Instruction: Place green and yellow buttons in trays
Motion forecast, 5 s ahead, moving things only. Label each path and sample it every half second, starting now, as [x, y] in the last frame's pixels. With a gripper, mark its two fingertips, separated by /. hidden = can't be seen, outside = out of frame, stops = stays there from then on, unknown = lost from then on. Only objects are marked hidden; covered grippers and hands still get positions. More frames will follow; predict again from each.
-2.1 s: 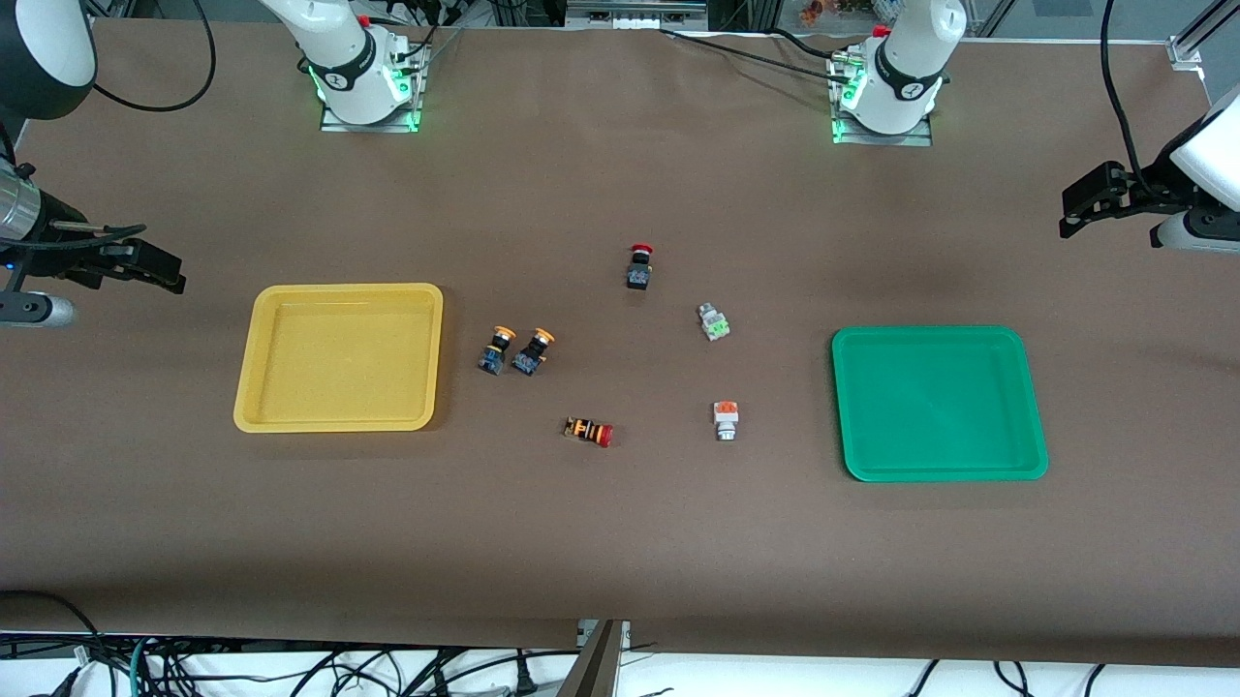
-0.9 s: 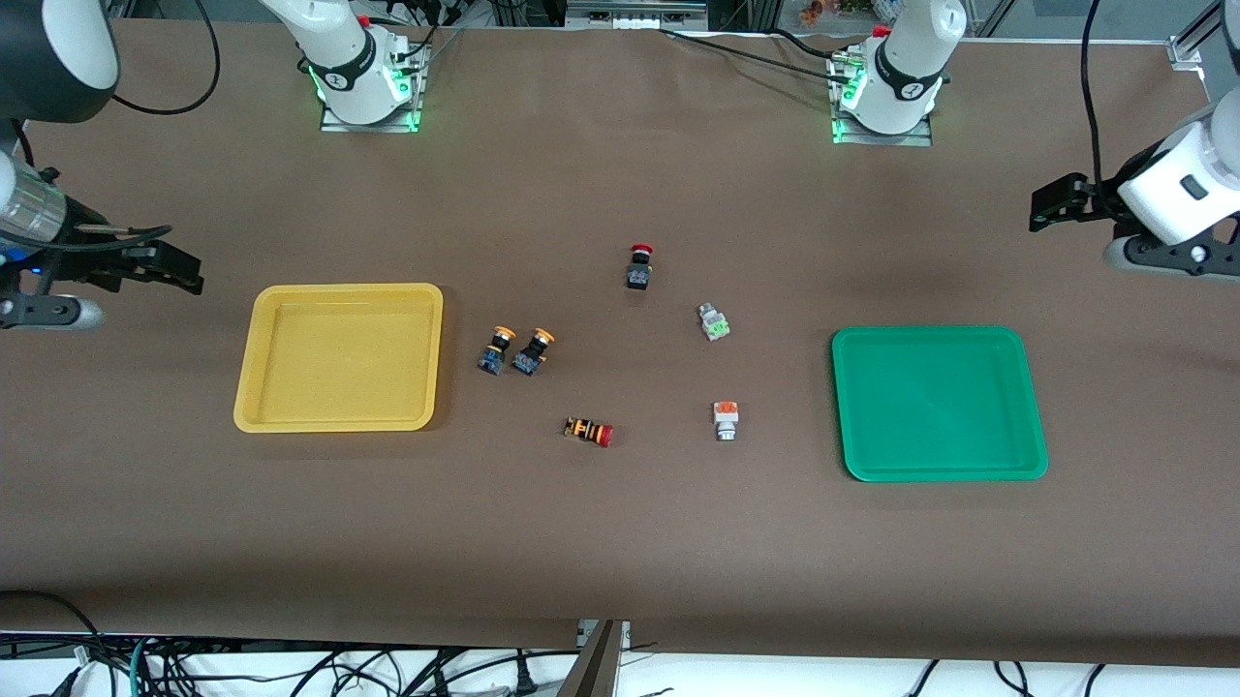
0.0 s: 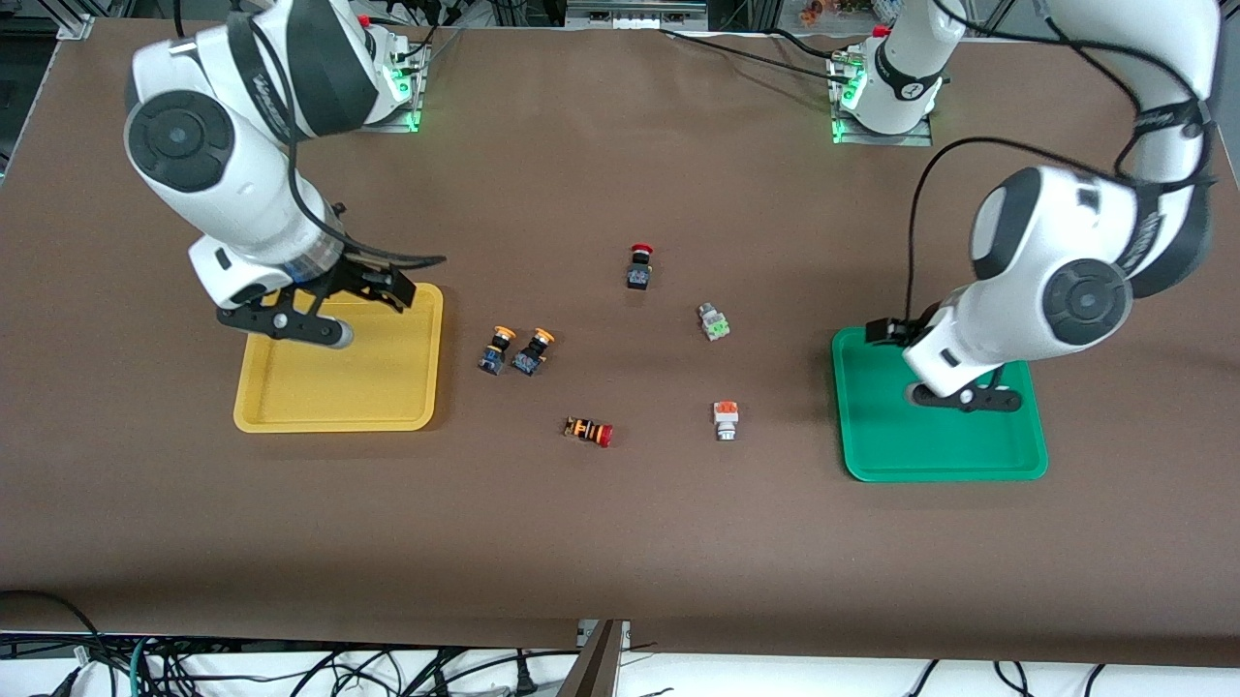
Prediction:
yellow-capped black button: [496, 350] [496, 350] [496, 350] [497, 351] [502, 352] [487, 356] [420, 364] [327, 367] [296, 365] [314, 368] hidden
white button with orange end: [725, 420] [725, 420] hidden hidden hidden hidden hidden hidden [891, 372] stops
robot's left gripper: [874, 339]/[936, 343] [768, 388]/[825, 394] [719, 413]/[771, 420] [697, 407]/[745, 415] [727, 419]/[749, 422] [824, 374]/[849, 378] [892, 368]/[914, 375] [868, 360]/[913, 376] [755, 335]/[809, 335] [693, 329]/[741, 317] [702, 328]/[732, 321]
robot's right gripper: [332, 294]/[398, 308] [450, 352]/[498, 377] [461, 359]/[505, 385] [467, 354]/[506, 381] [482, 353]/[505, 371] [487, 362]/[501, 373] [407, 373]/[423, 381] [309, 377]/[327, 380] [280, 374]/[298, 376] [268, 377]/[318, 382] [386, 362]/[436, 380]

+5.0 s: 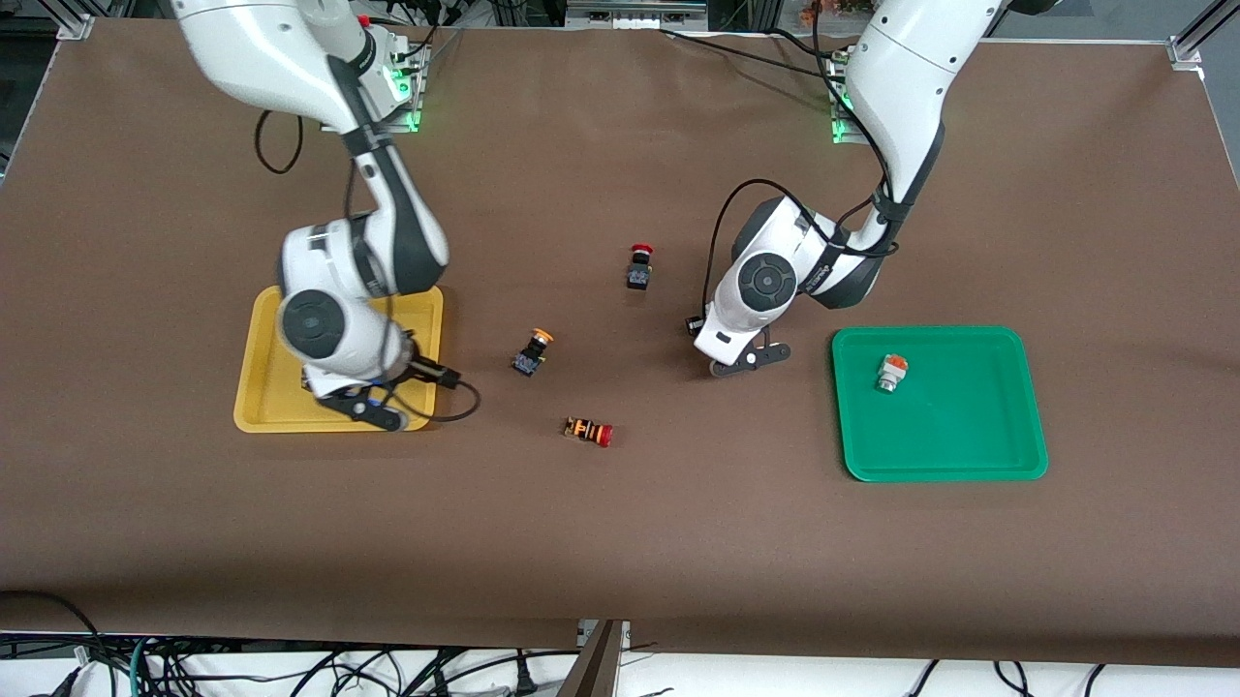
yellow-capped black button: [533, 350] [533, 350] [534, 351] [538, 354] [497, 366] [414, 374] [364, 380] [355, 387] stops
robot's left gripper: [704, 328]/[731, 322] [749, 332]/[771, 327] [876, 350]/[900, 354] [943, 385]/[962, 398] [946, 384]/[983, 413] [1012, 323]/[1074, 352] [1065, 253]/[1149, 267] [1059, 263]/[1138, 265] [1047, 261]/[1127, 264] stops
robot's right gripper: [395, 361]/[444, 379] [495, 350]/[533, 381] [518, 351]/[550, 385] [528, 359]/[547, 377] [508, 372]/[525, 387] [394, 383]/[416, 391] [348, 380]/[371, 386] [313, 371]/[362, 384] [267, 354]/[323, 367] [188, 323]/[248, 336] [70, 269]/[137, 279]

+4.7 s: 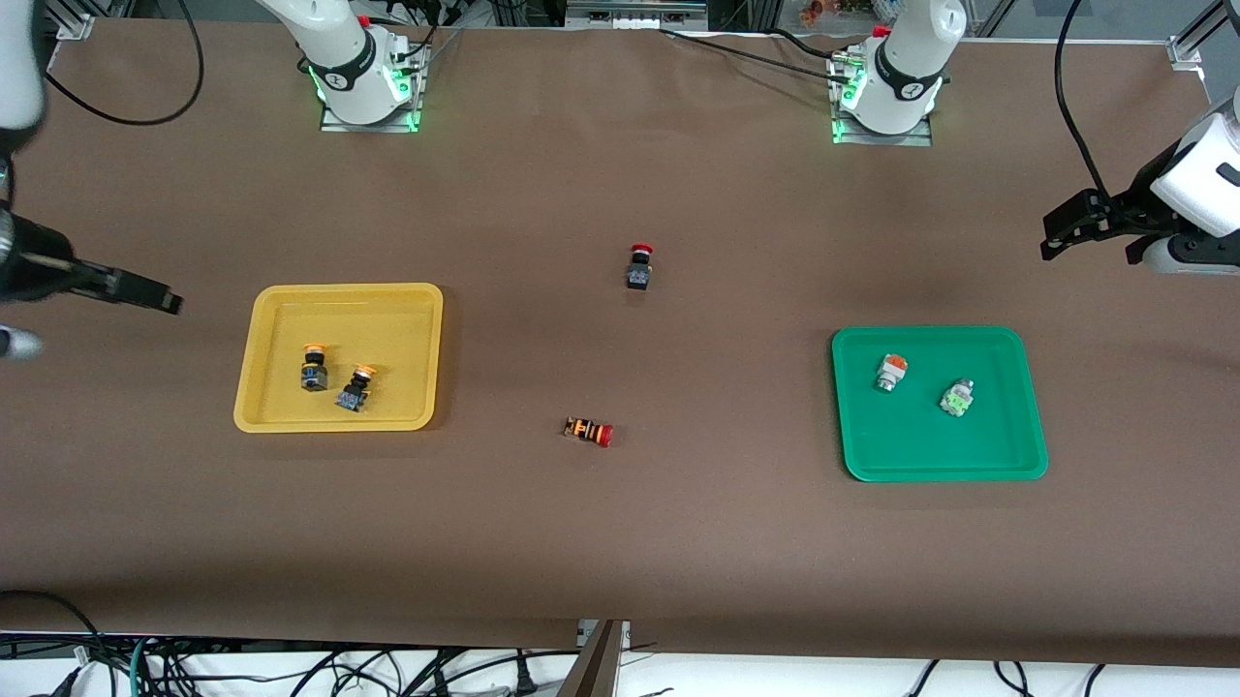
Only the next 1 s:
robot's right gripper: [113, 294]/[177, 306] [87, 269]/[156, 277] [96, 275]/[167, 282]

